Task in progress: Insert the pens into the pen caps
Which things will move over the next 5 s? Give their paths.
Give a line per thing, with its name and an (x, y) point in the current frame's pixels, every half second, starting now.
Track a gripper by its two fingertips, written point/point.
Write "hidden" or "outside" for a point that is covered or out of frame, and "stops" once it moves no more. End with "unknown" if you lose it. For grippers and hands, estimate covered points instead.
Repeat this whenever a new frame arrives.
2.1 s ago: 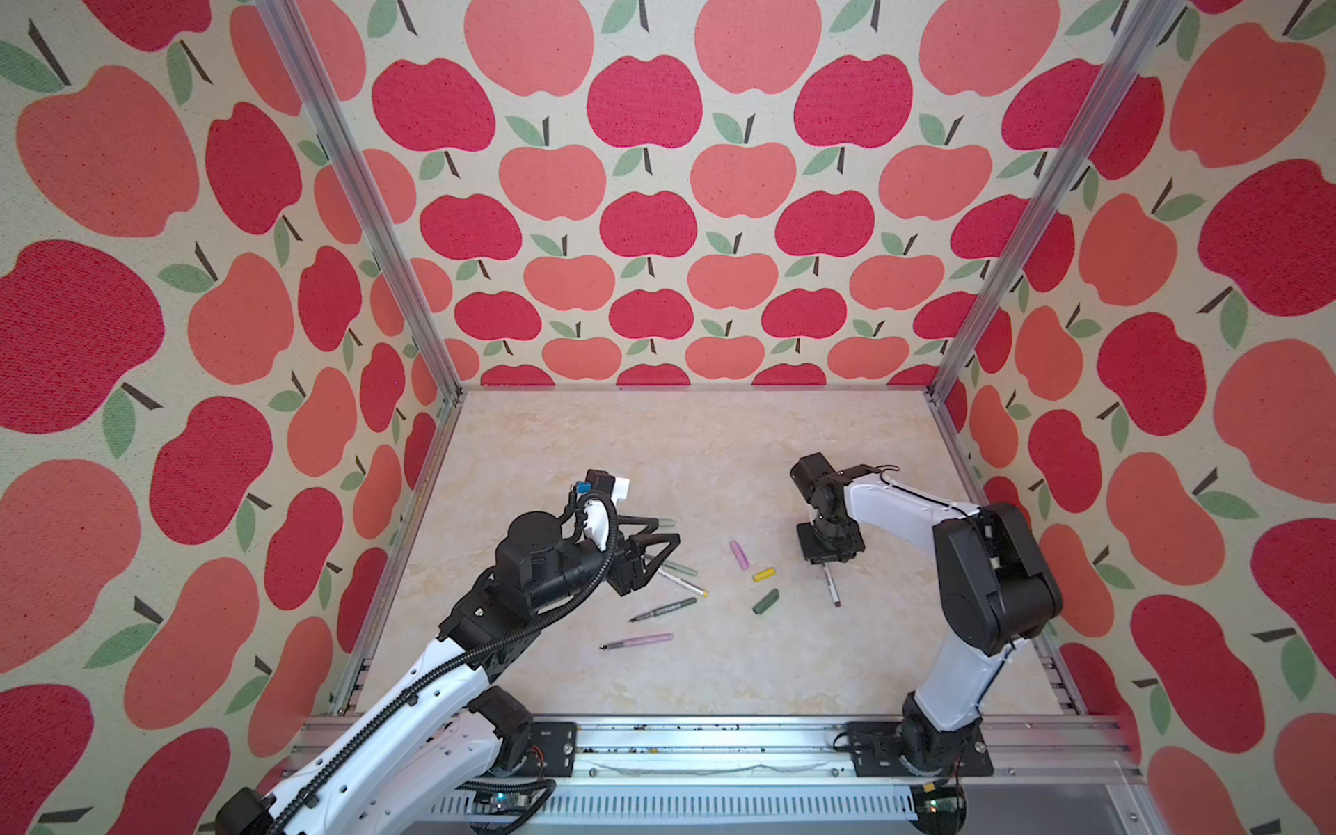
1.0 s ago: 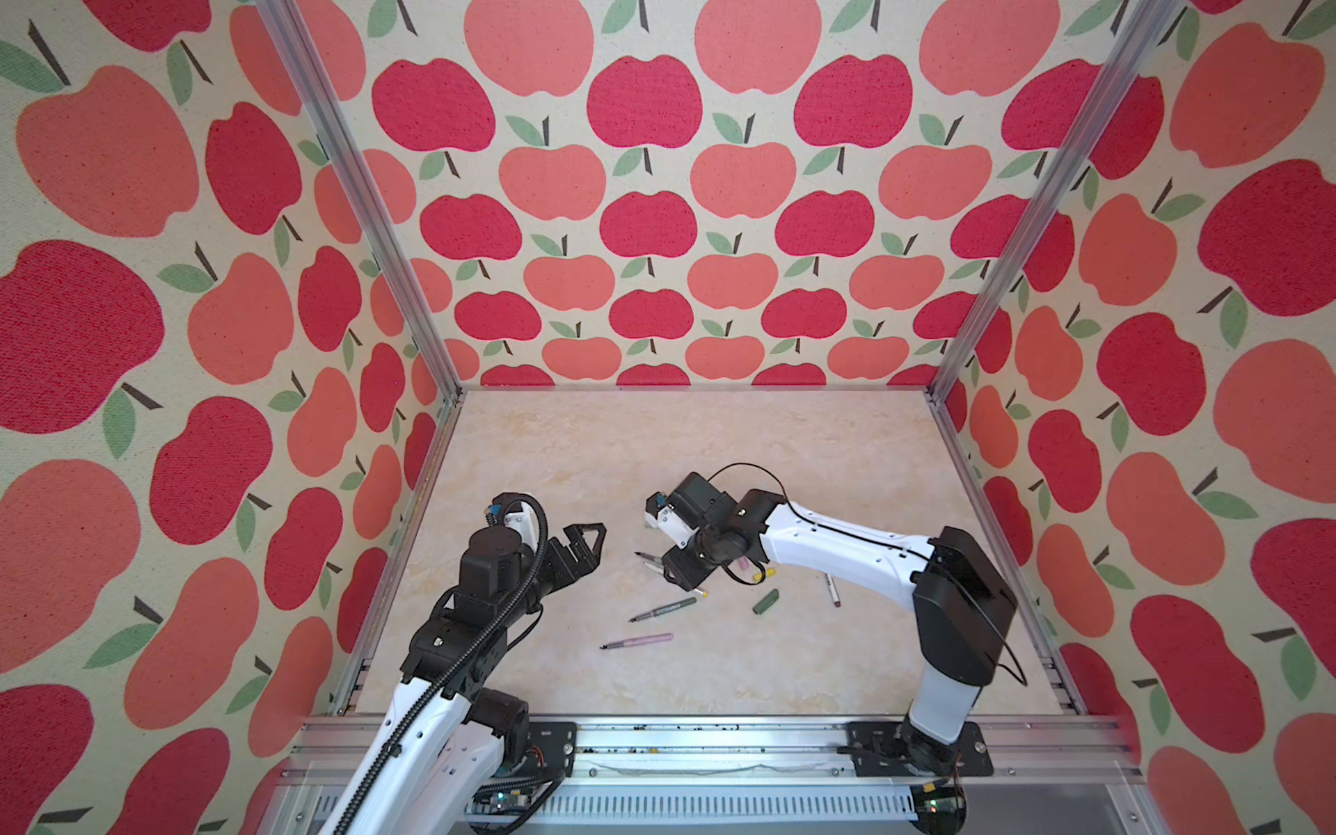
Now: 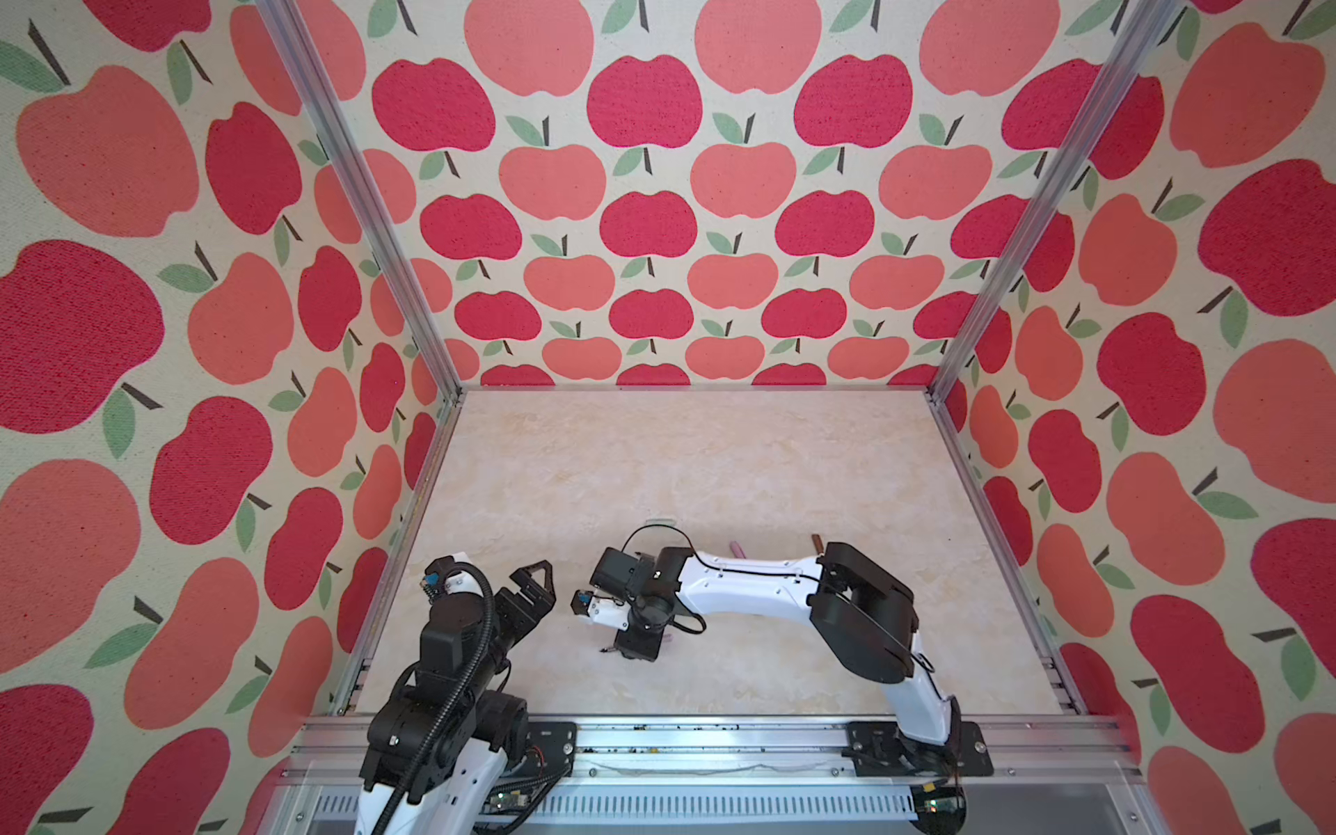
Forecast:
pink pen: (637, 641) (637, 641) (645, 611) (661, 564) (678, 519) (676, 504) (668, 505) (663, 507) (655, 519) (648, 537) (645, 542)
robot's left gripper: (511, 599)/(548, 565) (511, 600)/(548, 565) (510, 582)/(553, 554) (572, 523)/(615, 521) (650, 532)/(671, 538) (670, 520)/(682, 522) (673, 521)/(679, 522) (673, 521)/(675, 521) (660, 534)/(662, 535) (651, 557)/(654, 557) (649, 563)/(652, 563)
robot's right gripper: (627, 656)/(632, 637) (627, 644)/(628, 639) (630, 631)/(632, 626) (672, 530)/(675, 528) (687, 485)/(689, 484) (667, 494)/(669, 494) (663, 493)/(665, 493) (663, 493)/(664, 492) (691, 493)/(700, 490) (728, 533)/(746, 528) (707, 557)/(735, 555)

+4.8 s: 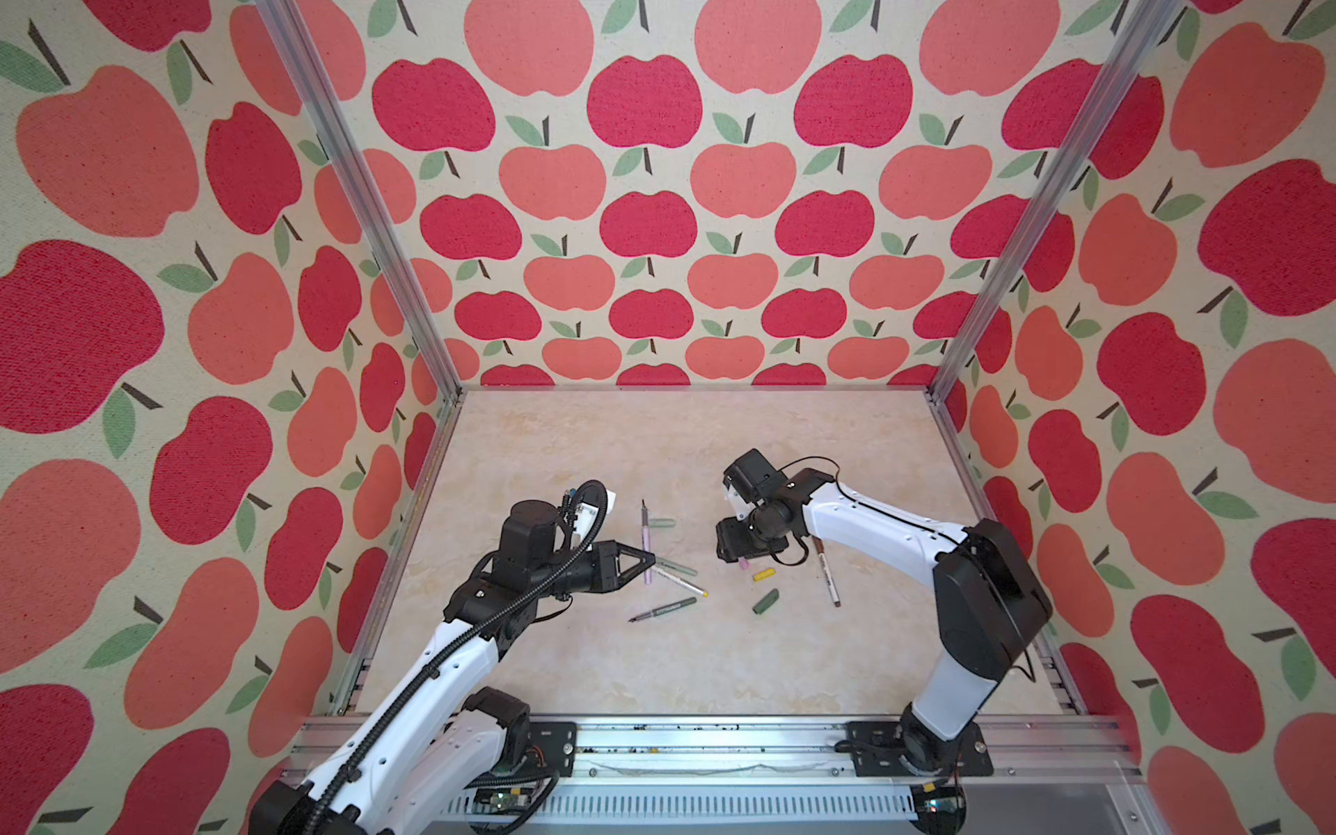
pink pen: (645, 541) (645, 545) (647, 545) (647, 545) (648, 542) (650, 540) (652, 539) (656, 539) (663, 540) (682, 548) (703, 547)
pink pen cap: (739, 553) hidden hidden hidden hidden (770, 534) hidden hidden hidden hidden (734, 475)
robot's left gripper: (650, 560)/(653, 559) (649, 564)/(652, 563) (650, 562)/(653, 562) (650, 561)/(654, 561) (652, 560)/(655, 560) (653, 556)/(656, 556) (656, 555)/(659, 554) (661, 556)/(665, 556) (663, 556)/(667, 556) (684, 567)/(688, 567) (706, 561)/(710, 561)
robot's right gripper: (719, 554)/(746, 549) (703, 562)/(731, 563) (721, 553)/(749, 556) (732, 550)/(764, 553) (749, 552)/(781, 556) (745, 527)/(771, 529) (759, 535)/(773, 536) (762, 538)/(767, 538) (762, 544)/(767, 544) (757, 498)/(762, 498) (728, 467)/(732, 469)

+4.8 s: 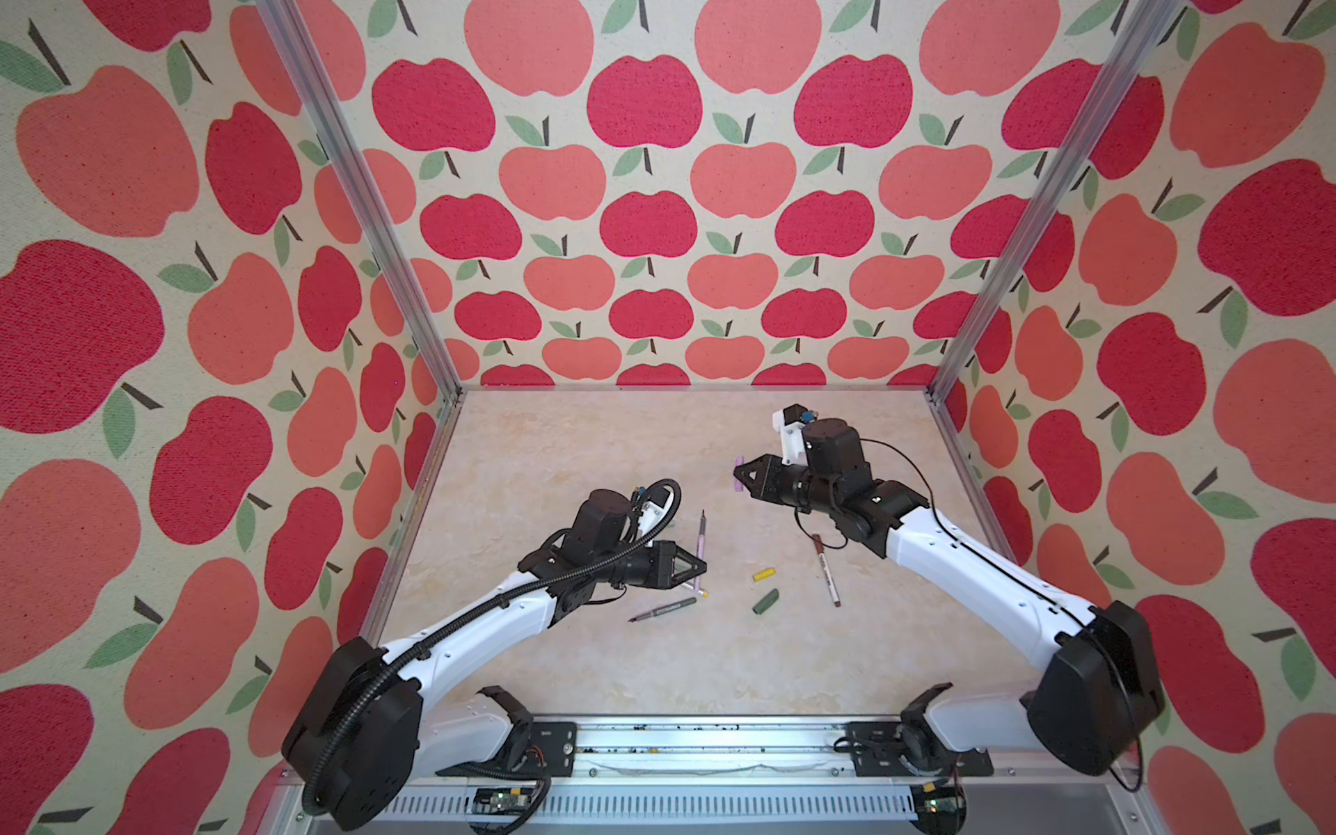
pink pen cap: (739, 476) (724, 475) (712, 476) (710, 481) (711, 488) (712, 495) (709, 498) (705, 507) (702, 505) (706, 513) (710, 520)
robot's right gripper: (737, 471)/(741, 472) (715, 472)/(719, 473) (710, 474)/(714, 476) (707, 476)/(710, 478) (711, 477)/(714, 478) (710, 488)/(714, 489) (706, 492)/(710, 493) (703, 504)/(707, 505) (700, 507)/(704, 507) (707, 505)/(725, 503) (703, 504)/(720, 501)

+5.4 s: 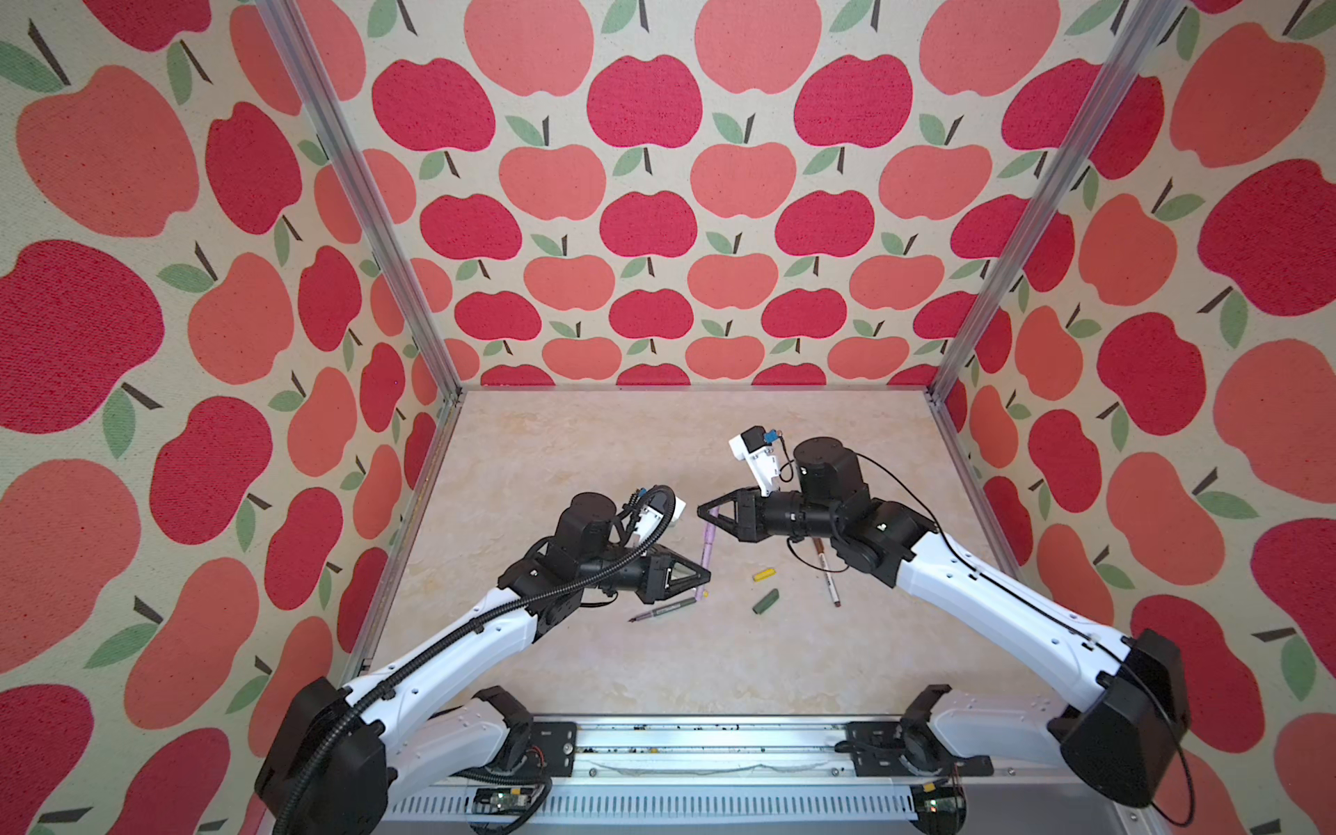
pink pen: (706, 555) (701, 543) (691, 527) (685, 517) (681, 507) (687, 518) (734, 517) (787, 549) (801, 573) stops
pink pen cap: (710, 520) (706, 507) (697, 490) (687, 479) (676, 470) (683, 480) (733, 479) (784, 514) hidden hidden hidden
robot's left gripper: (706, 574)/(708, 576) (703, 560)/(705, 562) (692, 539)/(694, 541) (686, 532)/(688, 533) (684, 523)/(686, 524) (688, 532)/(691, 533) (679, 533)/(690, 538) (666, 541)/(682, 547) stops
robot's right gripper: (700, 511)/(704, 510) (695, 500)/(699, 500) (684, 483)/(687, 482) (670, 478)/(674, 478) (667, 501)/(674, 500) (676, 512)/(679, 511) (718, 503)/(723, 502) (786, 559)/(792, 558) (800, 573)/(807, 572) stops

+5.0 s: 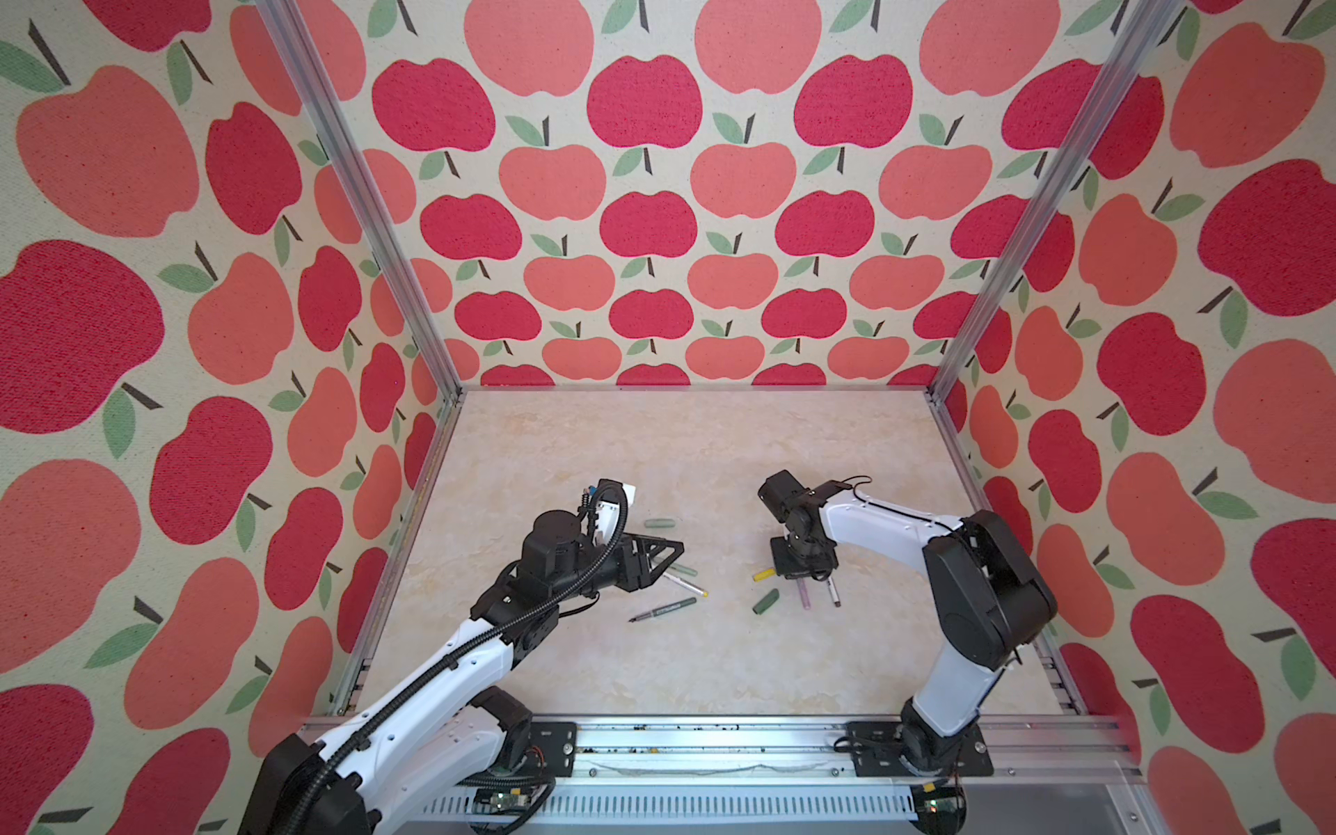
dark green pen: (664, 610) (664, 610) (664, 610) (664, 610) (664, 610) (664, 610) (664, 610) (664, 610) (662, 609) (660, 607) (674, 534)
robot's left gripper: (665, 543)/(682, 548) (664, 542)/(682, 547) (664, 542)/(681, 547) (664, 542)/(681, 547) (650, 539)/(678, 546) (611, 530)/(645, 533) (567, 556)/(600, 553) (563, 564)/(599, 556) (564, 564)/(600, 556) (569, 561)/(605, 553) (621, 540)/(649, 543)
robot's right gripper: (791, 574)/(803, 572) (795, 571)/(804, 570) (797, 568)/(802, 568) (800, 566)/(806, 566) (779, 520)/(794, 520) (712, 567)/(728, 562) (653, 602)/(664, 584) (654, 619)/(661, 601) (657, 614)/(659, 606) (654, 607)/(657, 603) (674, 526)/(677, 524)

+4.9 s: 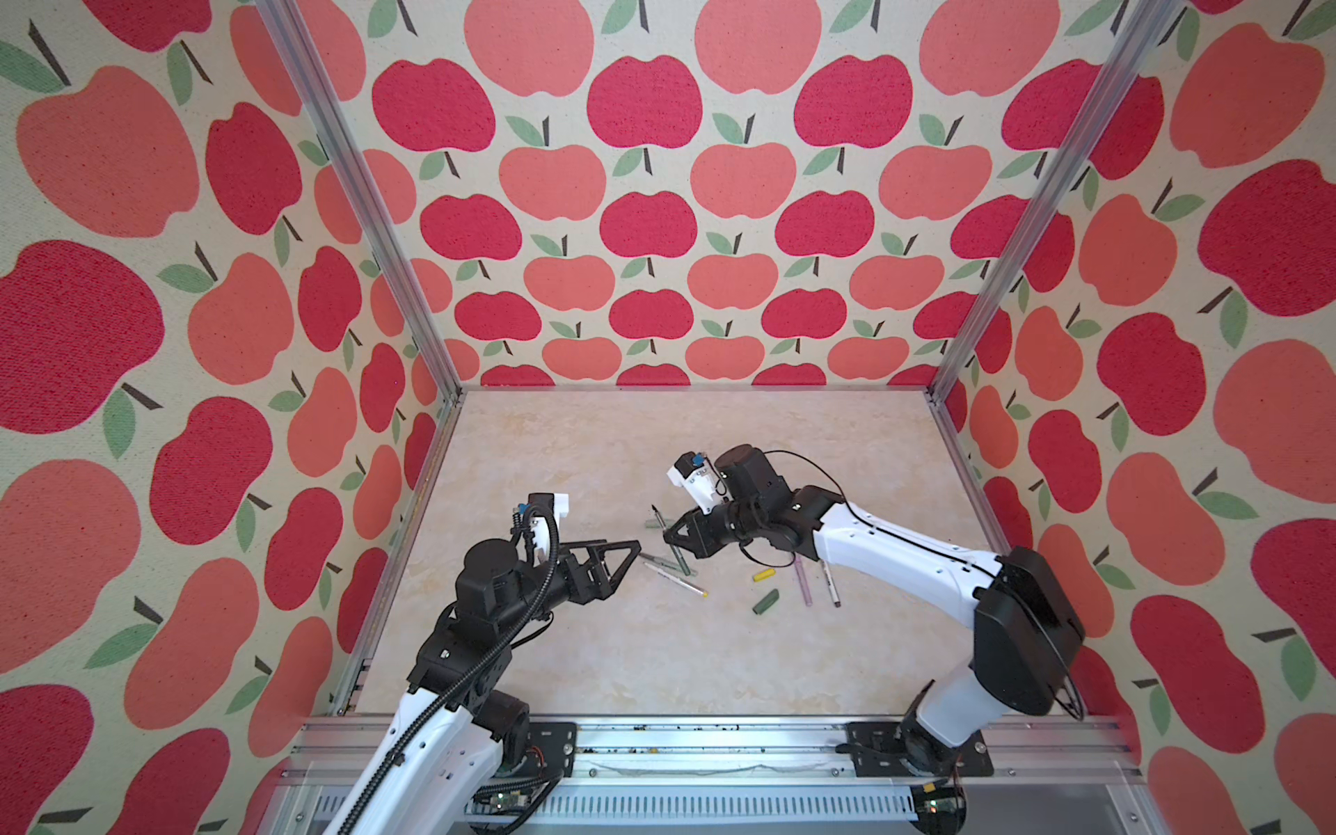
dark green pen: (670, 541) (689, 505) (681, 509) (677, 509) (676, 509) (674, 519) (662, 536) stops
robot's left gripper: (607, 544)/(638, 545) (663, 536)/(681, 543) (677, 528)/(689, 533) (683, 526)/(689, 527) (685, 526)/(687, 526) (678, 533)/(681, 534) (666, 551)/(671, 552) (665, 558)/(669, 558) stops
robot's right gripper: (666, 538)/(669, 536) (685, 500)/(687, 499) (676, 506)/(678, 505) (675, 504)/(676, 504) (673, 506)/(675, 505) (692, 511)/(699, 509) (767, 577)/(780, 579) (768, 615)/(787, 618) (747, 600)/(766, 603) (739, 594)/(752, 595) (741, 593)/(748, 594)

